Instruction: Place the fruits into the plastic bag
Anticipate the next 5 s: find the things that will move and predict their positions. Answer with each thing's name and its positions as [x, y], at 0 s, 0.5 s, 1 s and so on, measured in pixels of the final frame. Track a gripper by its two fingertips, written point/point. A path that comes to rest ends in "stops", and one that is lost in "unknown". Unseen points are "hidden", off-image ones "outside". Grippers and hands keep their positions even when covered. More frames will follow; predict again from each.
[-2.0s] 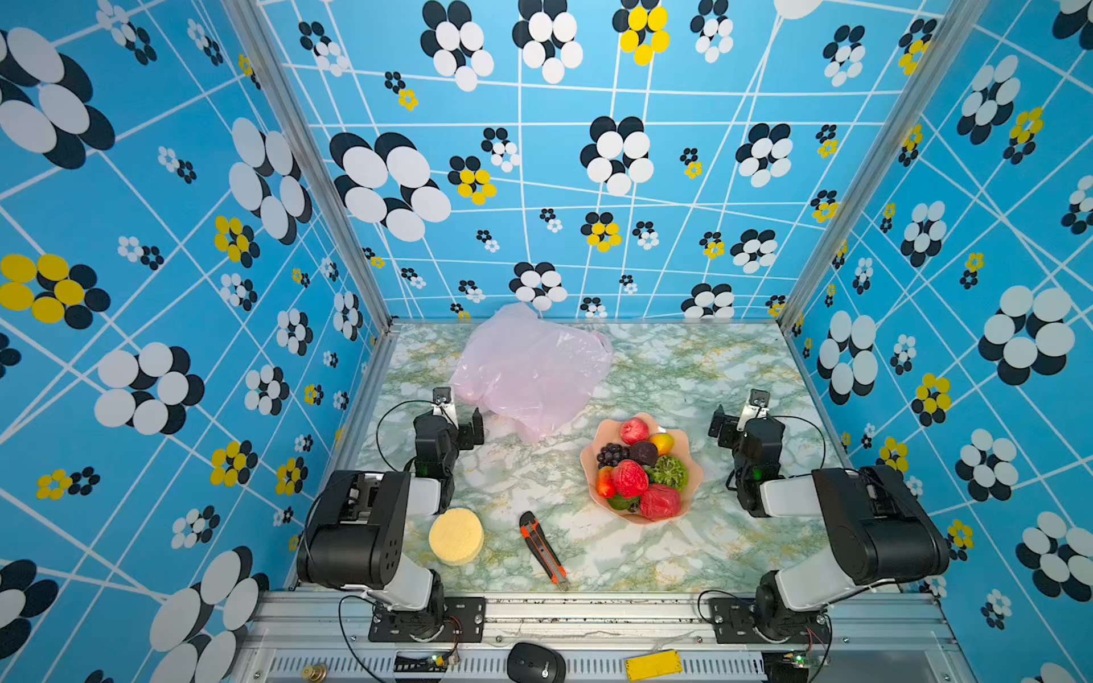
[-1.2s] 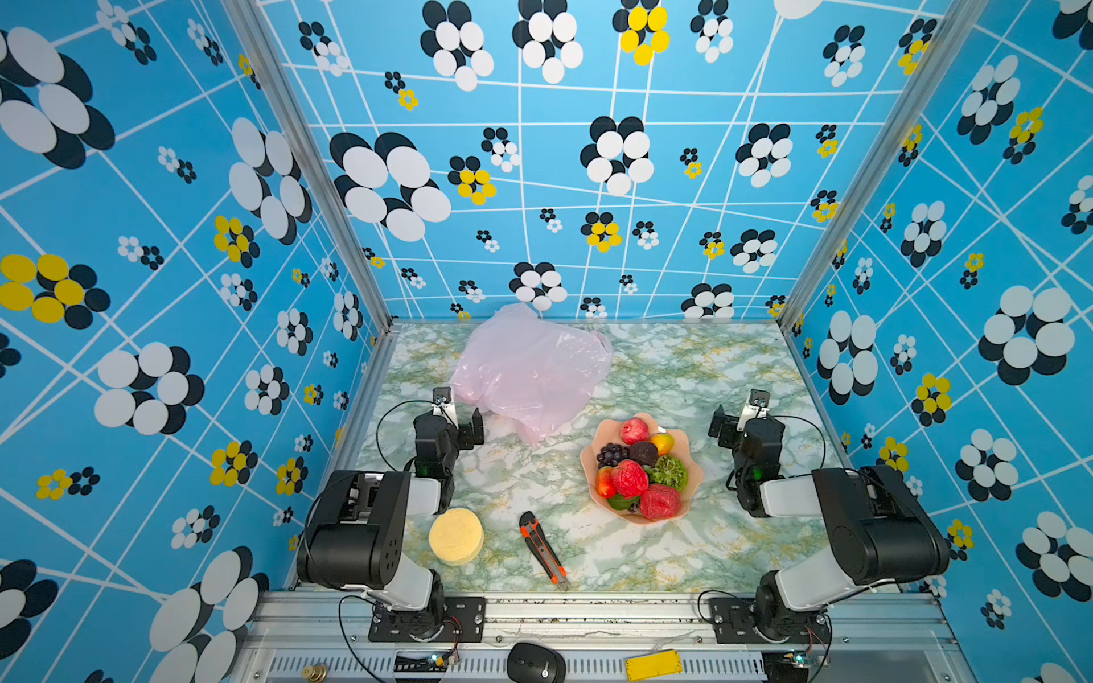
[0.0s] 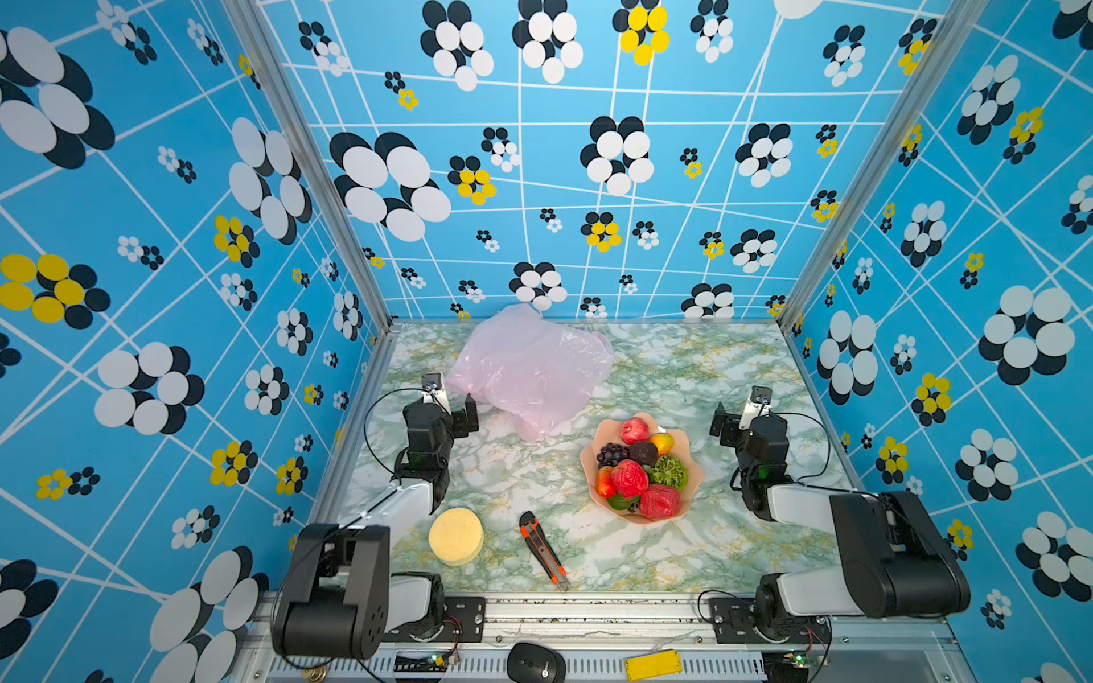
pink plastic bag: [531, 371] [533, 367] [533, 364] [533, 364] [533, 364] [533, 362] [549, 349] [577, 320] [577, 366] [588, 375] [600, 376]
robot's left gripper: [424, 396]/[466, 394] [410, 387]/[448, 365] [445, 406]/[470, 377] [448, 406]/[472, 377] [449, 411]/[473, 382] [453, 413]/[476, 383] [449, 405]/[474, 379] [443, 399]/[466, 374] [495, 446]/[514, 417] [502, 442]/[522, 412] [511, 422]/[530, 392]
robot's right gripper: [721, 404]/[765, 411] [711, 340]/[749, 353] [622, 356]/[646, 373] [603, 346]/[620, 372] [603, 339]/[613, 367] [601, 348]/[601, 349] [610, 301]/[611, 301] [575, 261]/[576, 261] [591, 305]/[592, 304] [598, 328]/[599, 327] [602, 335]/[603, 334]

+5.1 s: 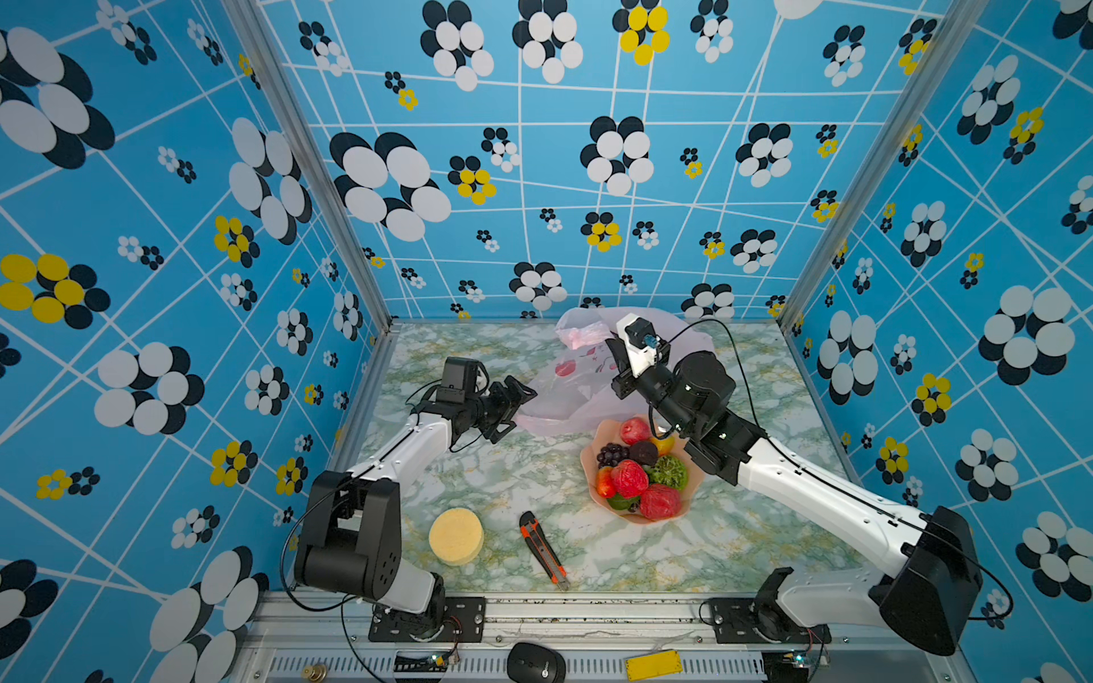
pink plastic bag: [601, 376] [609, 372] [596, 351] [580, 339] [584, 364] [584, 369] [584, 372] [582, 365] [555, 321] [551, 337] [565, 365]
robot's left gripper: [515, 420]/[533, 391] [541, 403]/[541, 403] [546, 341]/[546, 341] [536, 364]/[536, 364] [548, 382]/[548, 382] [551, 384]/[551, 384] [552, 384]/[552, 384] [547, 388]/[547, 388] [532, 261]/[532, 261] [535, 401]/[535, 401] [522, 385]/[522, 385]
robot's right gripper: [603, 334]/[604, 333] [610, 344]/[611, 344] [642, 324]/[643, 324] [634, 370]/[655, 366] [660, 380]/[694, 371] [614, 374]/[647, 358] [620, 374]/[653, 358] [640, 366]/[641, 366] [592, 245]/[593, 245] [615, 370]/[616, 370] [621, 337]/[621, 337]

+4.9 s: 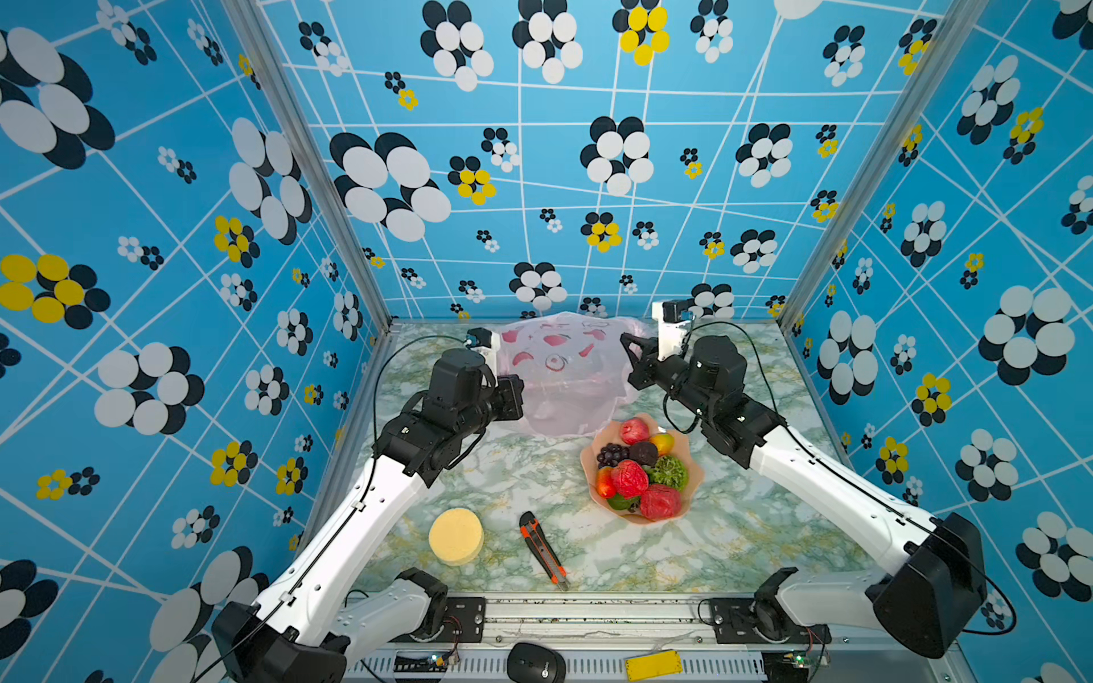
pink plastic bag: [567, 371] [553, 333] [531, 277] [545, 364] [545, 369] [548, 380] [551, 392] stops
robot's left gripper: [524, 383]/[524, 383] [509, 302]/[509, 302] [520, 385]/[520, 385] [512, 400]/[512, 400] [512, 408]/[512, 408] [521, 425]/[521, 425] [543, 426]/[543, 426] [560, 420]/[560, 420] stops
robot's right gripper: [621, 337]/[622, 337] [588, 265]/[588, 265] [609, 325]/[609, 324] [607, 342]/[607, 342] [612, 352]/[632, 349] [672, 400]/[706, 393] [667, 458]/[702, 454] [628, 483]/[667, 470] [616, 487]/[653, 472] [615, 482]/[643, 473] [615, 466]/[641, 462]

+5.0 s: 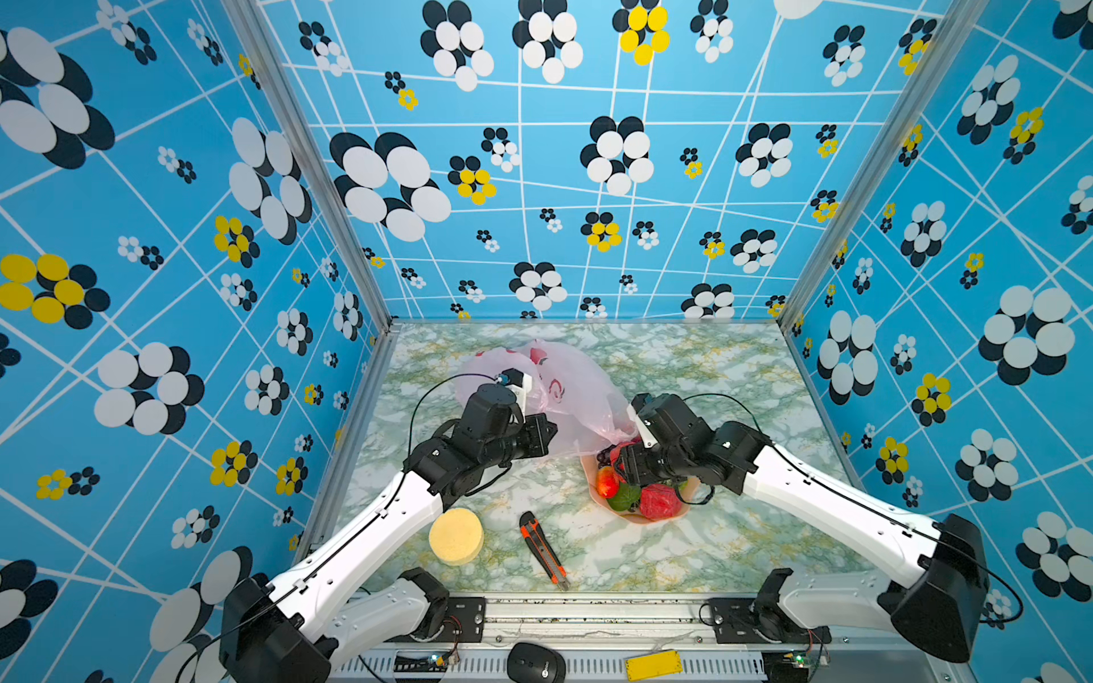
pink plastic bag: [546, 394] [545, 394] [535, 393] [515, 383] [507, 386] [502, 392] [506, 391] [544, 377] [565, 384] [576, 393] [579, 397]
red strawberry: [623, 463] [596, 451] [572, 446] [556, 423] hidden hidden hidden [528, 395] [552, 387] [557, 388] [561, 389]
robot's right gripper: [615, 466]/[641, 462] [586, 454]/[608, 456] [562, 445]/[586, 448] [543, 421]/[565, 425] [548, 398]/[565, 410] [533, 388]/[558, 410] [571, 360]/[599, 378] [613, 317]/[641, 338] [606, 370]/[636, 385] [619, 420]/[651, 422] [610, 441]/[636, 439]

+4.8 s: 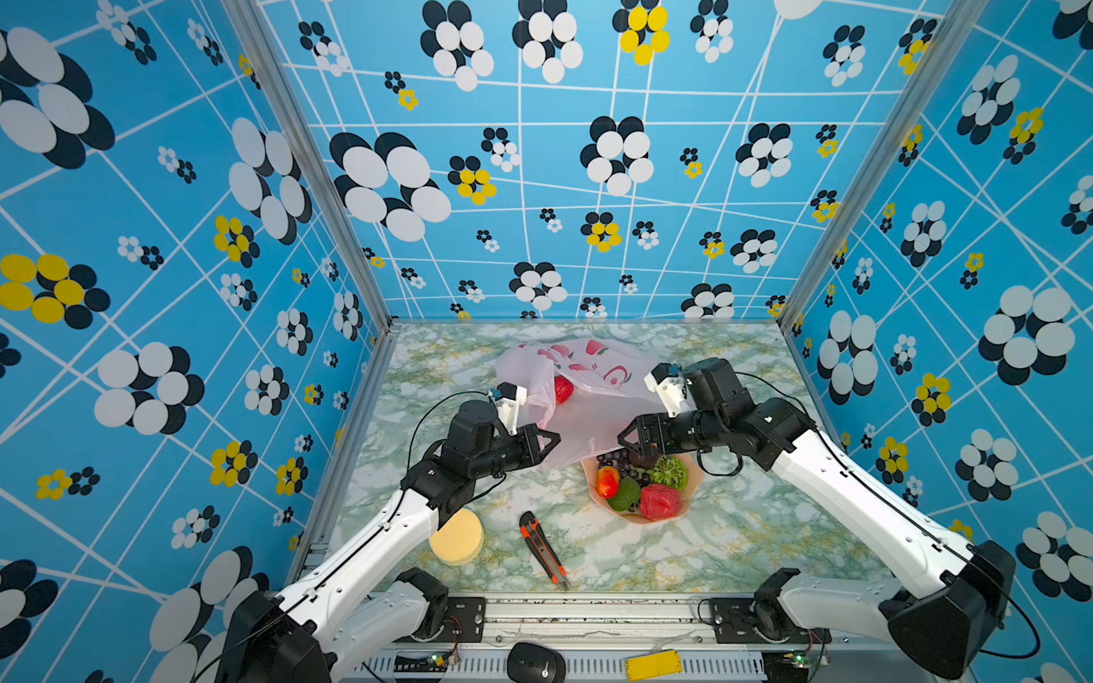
dark purple round fruit: [644, 456] [644, 456] [644, 456] [644, 456] [644, 456] [644, 456] [644, 456] [634, 435] [606, 409] hidden hidden
robot's left gripper: [560, 437]/[560, 437] [566, 439]/[566, 439] [564, 436]/[564, 436] [564, 435]/[564, 435] [568, 434]/[568, 434] [569, 436]/[569, 436] [569, 437]/[569, 437] [571, 437]/[571, 437] [579, 436]/[579, 436] stops
robot's right gripper: [619, 440]/[651, 436] [585, 435]/[604, 430] [602, 431]/[619, 415] [633, 466]/[659, 457] [629, 467]/[667, 457] [623, 458]/[656, 449] [630, 456]/[652, 450] [626, 433]/[648, 432] [585, 415]/[603, 422] [560, 395]/[591, 409] [599, 379]/[637, 383]

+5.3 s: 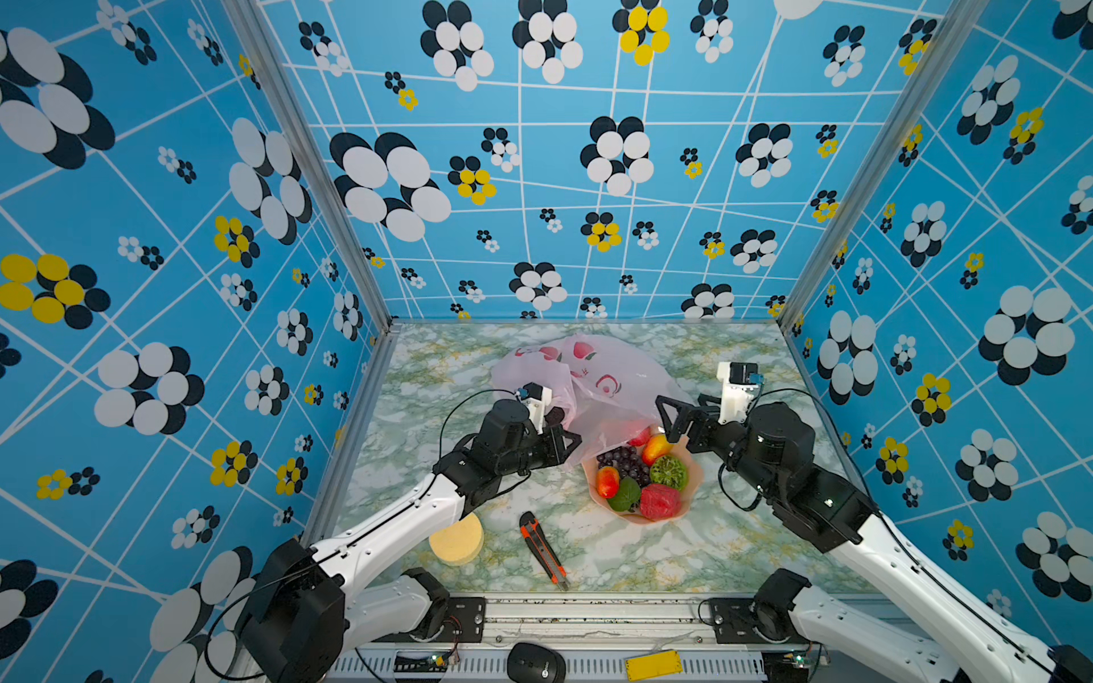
large red fruit: [659, 502] [659, 502] [659, 502] [658, 502] [656, 502] [657, 488] [654, 470] [634, 452] [612, 437] [593, 415] [589, 401]
robot's right gripper: [658, 399]/[698, 398] [664, 478]/[702, 469] [656, 511]/[690, 506] [645, 507]/[678, 504] [649, 507]/[670, 504] [654, 493]/[672, 491] [652, 473]/[669, 473] [631, 456]/[647, 457] [607, 443]/[622, 445] [577, 420]/[592, 423] [582, 404]/[599, 407]

